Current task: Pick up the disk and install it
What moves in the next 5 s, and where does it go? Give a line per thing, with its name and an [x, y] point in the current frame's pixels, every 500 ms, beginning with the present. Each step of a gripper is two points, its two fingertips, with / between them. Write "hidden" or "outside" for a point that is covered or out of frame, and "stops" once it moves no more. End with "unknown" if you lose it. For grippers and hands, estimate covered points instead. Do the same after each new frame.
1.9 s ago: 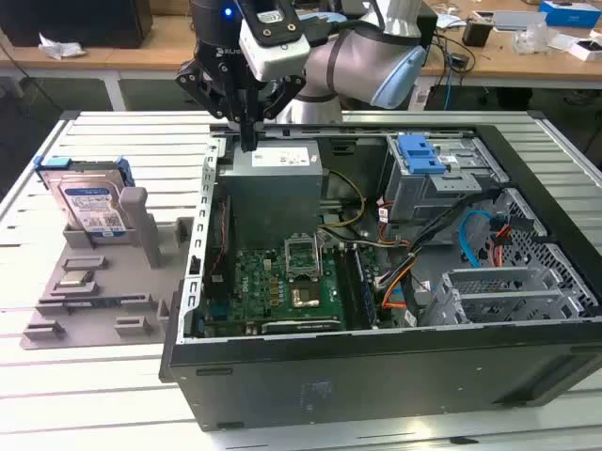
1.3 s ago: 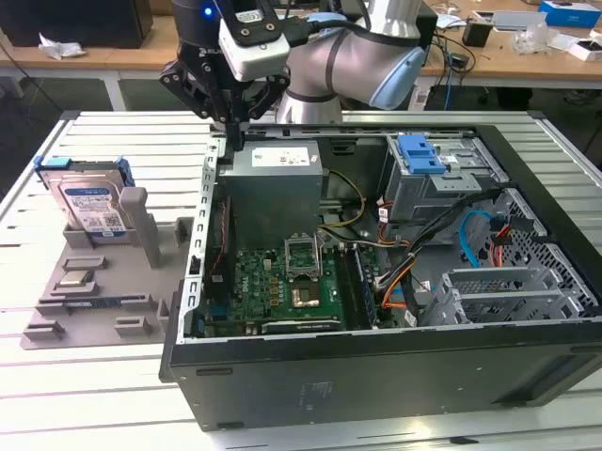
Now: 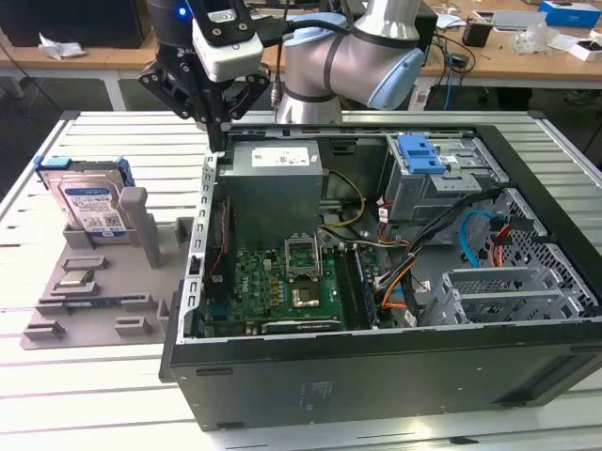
gripper: [226, 148]/[225, 148] [211, 148]/[211, 148] [203, 148]/[202, 148] [194, 148]/[193, 147] [184, 147]/[184, 147] [176, 147]/[176, 147] [167, 147]/[166, 147] [157, 147]/[157, 147] [150, 147]/[149, 147] [141, 147]/[141, 147] [132, 147]/[131, 147]

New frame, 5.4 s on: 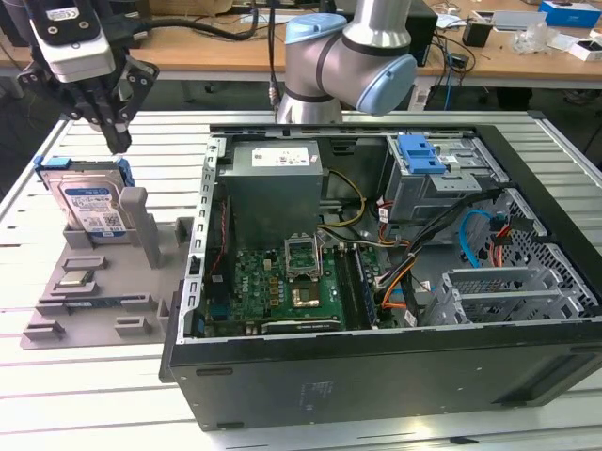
gripper: [123, 147]/[123, 147] [106, 147]/[105, 147] [96, 147]/[95, 147] [83, 147]/[83, 147] [72, 147]/[71, 147] [57, 147]/[57, 147] [43, 147]/[42, 147] [33, 147]/[33, 147] [23, 147]/[23, 147] [10, 147]/[10, 147] [1, 147]/[1, 147]

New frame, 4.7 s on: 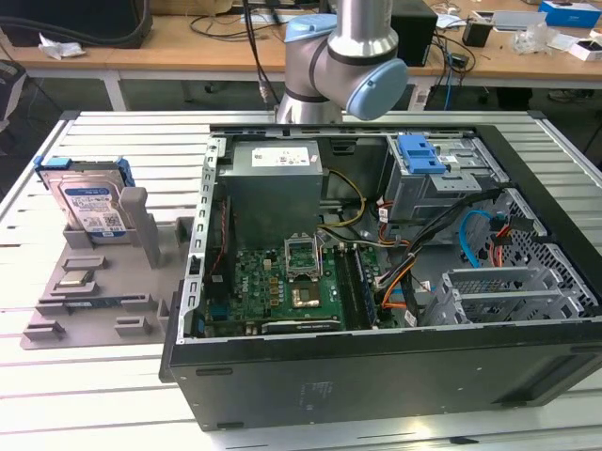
gripper: [5, 147]/[5, 147] outside outside outside outside outside outside outside outside [2, 143]/[2, 143] [17, 143]/[16, 143]

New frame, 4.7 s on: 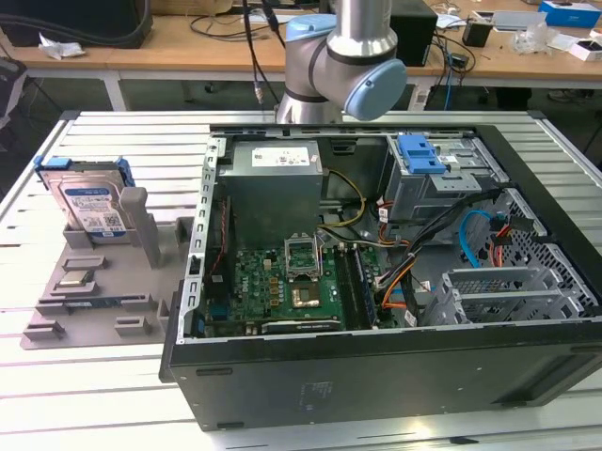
gripper: [9, 143]/[9, 143] [21, 143]/[21, 143] stops

